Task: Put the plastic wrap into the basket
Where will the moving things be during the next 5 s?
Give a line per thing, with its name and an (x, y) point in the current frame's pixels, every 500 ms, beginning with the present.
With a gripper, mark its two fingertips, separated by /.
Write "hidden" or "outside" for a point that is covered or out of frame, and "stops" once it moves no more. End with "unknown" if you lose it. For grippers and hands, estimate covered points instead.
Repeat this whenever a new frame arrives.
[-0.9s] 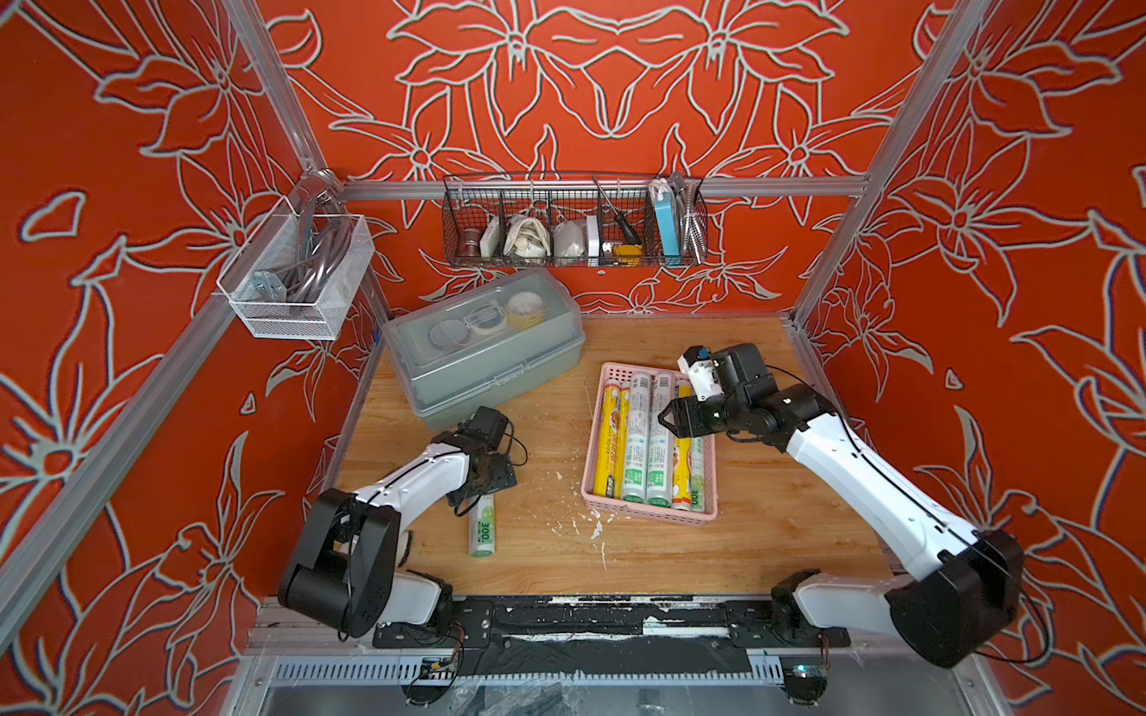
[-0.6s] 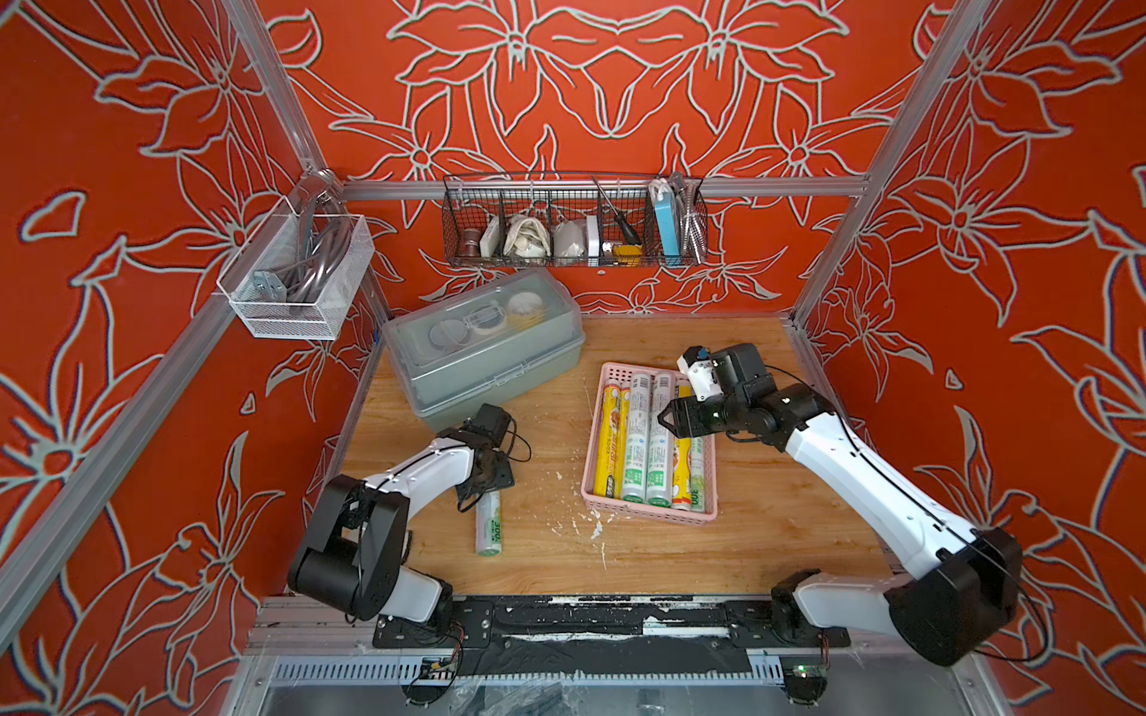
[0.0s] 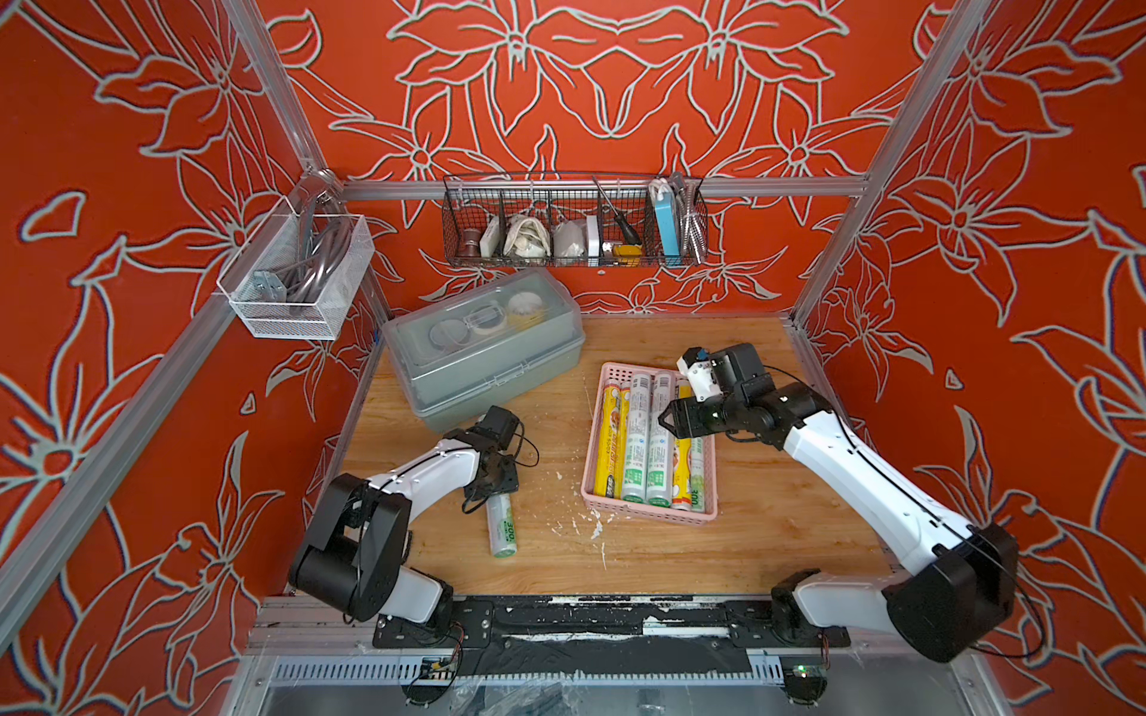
white and green plastic wrap roll: (498, 496) (544, 459) (586, 428) (601, 433) (611, 436) stops
robot's left gripper: (487, 490)/(509, 485) (530, 453)/(553, 452) (580, 410)/(603, 410) (600, 419)/(622, 421) (600, 429)/(622, 432) (602, 433)/(624, 436) (601, 432)/(627, 435) (609, 414)/(636, 416) (525, 382)/(564, 384) (452, 422)/(498, 417) (411, 450)/(457, 436)
robot's right gripper: (662, 420)/(689, 415) (684, 424)/(711, 420) (704, 424)/(732, 424) (708, 423)/(737, 424) (707, 423)/(736, 425) (708, 423)/(737, 425) (707, 425)/(735, 427) (708, 425)/(737, 427) (731, 400)/(777, 404) (754, 406)/(803, 413) (759, 425)/(806, 436)

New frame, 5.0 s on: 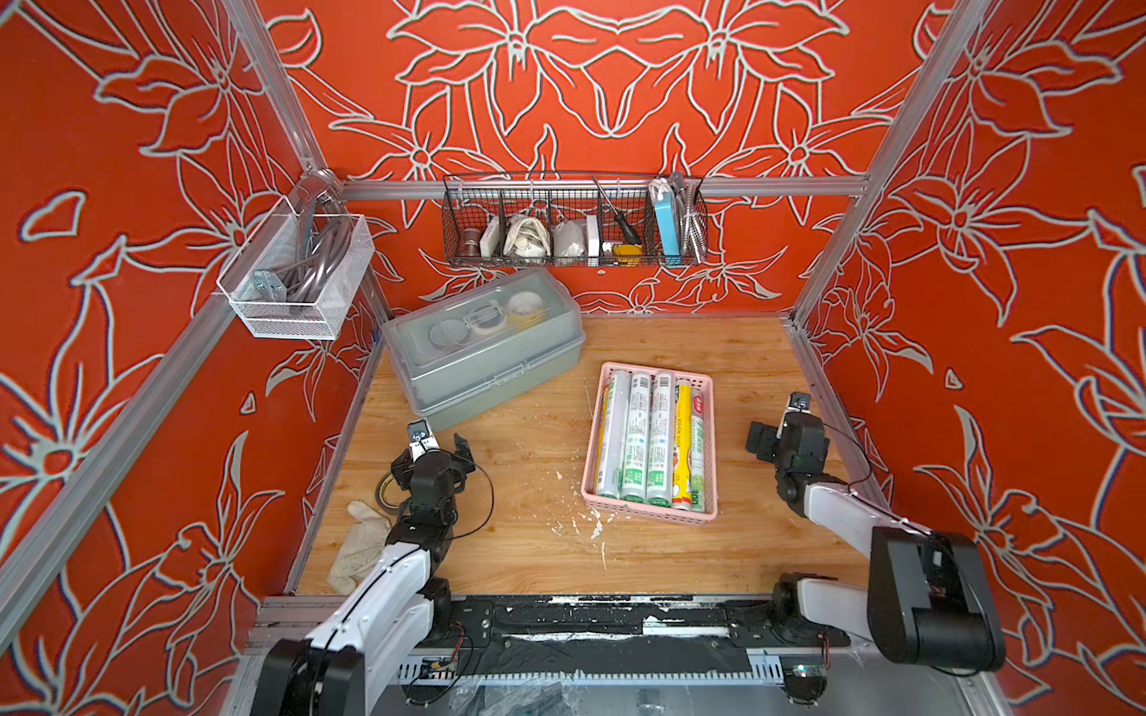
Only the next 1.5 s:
robot's left gripper: (411, 451)/(456, 437) (422, 442)/(463, 429) (434, 434)/(475, 427) (437, 427)/(478, 421)
robot's right gripper: (759, 426)/(806, 437) (746, 412)/(792, 418) (733, 418)/(777, 419) (731, 418)/(775, 418)

